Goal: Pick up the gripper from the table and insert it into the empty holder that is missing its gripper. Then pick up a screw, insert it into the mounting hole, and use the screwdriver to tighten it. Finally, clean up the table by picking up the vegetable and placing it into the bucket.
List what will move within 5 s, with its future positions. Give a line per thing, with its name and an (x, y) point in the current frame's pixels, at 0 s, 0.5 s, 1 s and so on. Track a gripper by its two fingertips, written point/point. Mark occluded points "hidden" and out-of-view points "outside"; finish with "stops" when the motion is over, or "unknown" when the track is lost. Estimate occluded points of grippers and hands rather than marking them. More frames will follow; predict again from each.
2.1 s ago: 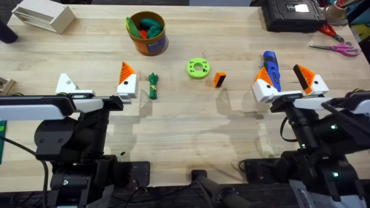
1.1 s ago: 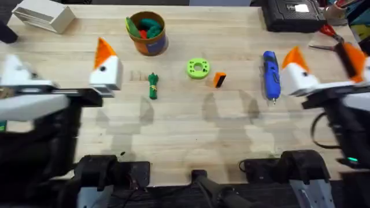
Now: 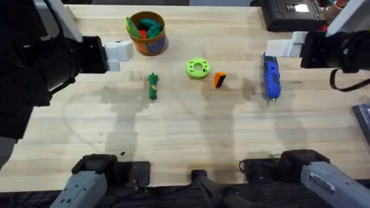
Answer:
left gripper: (65, 53)/(128, 53) (90, 68)/(146, 70) (107, 73)/(155, 75) (121, 76)/(163, 78) (132, 78)/(164, 80) (139, 78)/(160, 80) (147, 78)/(156, 80) (139, 68)/(149, 70) (130, 60)/(145, 62) (118, 59)/(150, 61) (106, 58)/(155, 60)

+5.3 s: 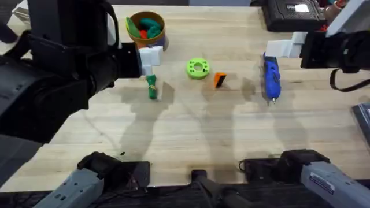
left gripper: (99, 57)/(157, 60) (99, 57)/(158, 60) (99, 63)/(156, 65) (98, 70)/(155, 73) (95, 70)/(152, 72) (74, 58)/(135, 55) (60, 63)/(118, 47) (66, 70)/(119, 51) (80, 71)/(132, 60) (108, 74)/(155, 85) (135, 77)/(178, 110)

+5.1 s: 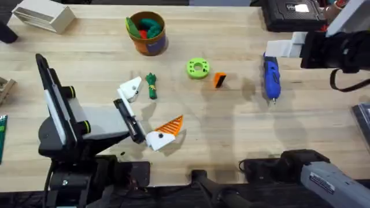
right gripper: (270, 53)/(328, 53) (270, 53)/(328, 53) (270, 53)/(328, 53) (270, 53)/(328, 53) (270, 53)/(328, 53) (268, 55)/(326, 55) (254, 67)/(308, 63) (221, 67)/(264, 60) (209, 78)/(242, 74) (207, 79)/(237, 75) (207, 78)/(236, 76)

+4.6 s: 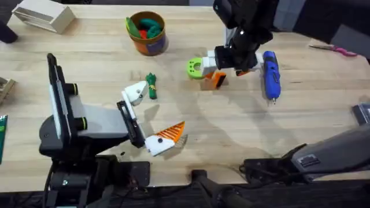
orange ribbed gripper finger: (219, 80) (219, 80) (220, 80) (222, 80) (228, 70) (222, 57) (197, 59) (188, 62) (182, 66) (174, 75) (168, 89)
right gripper: (208, 79)/(237, 75) (207, 79)/(235, 77) (213, 78)/(233, 77) (218, 78)/(230, 78) (226, 70)/(232, 71) (218, 58)/(224, 60) (196, 56)/(201, 61) (193, 58)/(198, 63) (189, 61)/(194, 66) (183, 70)/(188, 76) (176, 83)/(181, 90)

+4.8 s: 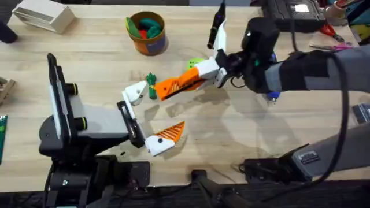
orange ribbed gripper finger: (170, 88) (165, 91) (161, 94) (159, 92) (157, 91) (152, 92) (149, 92) stops
left gripper: (146, 81)/(184, 121) (146, 81)/(184, 121) (146, 81)/(184, 121) (146, 81)/(184, 121) (146, 81)/(184, 121) (146, 81)/(184, 120) (146, 81)/(184, 120) (146, 81)/(184, 120) (149, 83)/(184, 120) (166, 90)/(184, 120) (167, 90)/(184, 120)
right gripper: (178, 81)/(183, 88) (172, 85)/(177, 91) (167, 88)/(172, 94) (165, 86)/(171, 93) (163, 86)/(168, 93) (158, 86)/(164, 94) (153, 86)/(161, 94) (150, 86)/(159, 95) (148, 85)/(158, 95) (151, 78)/(162, 92) (180, 54)/(193, 66)

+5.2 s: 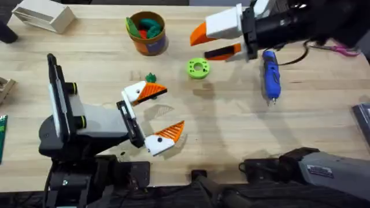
right gripper: (191, 44)/(205, 56) (209, 53)/(236, 44) (204, 62)/(227, 52) (199, 69)/(219, 60) (197, 73)/(213, 65) (199, 73)/(210, 67) (201, 72)/(208, 68) (197, 71)/(201, 68) (183, 69)/(187, 67) (169, 68)/(173, 66) (160, 67)/(165, 65)

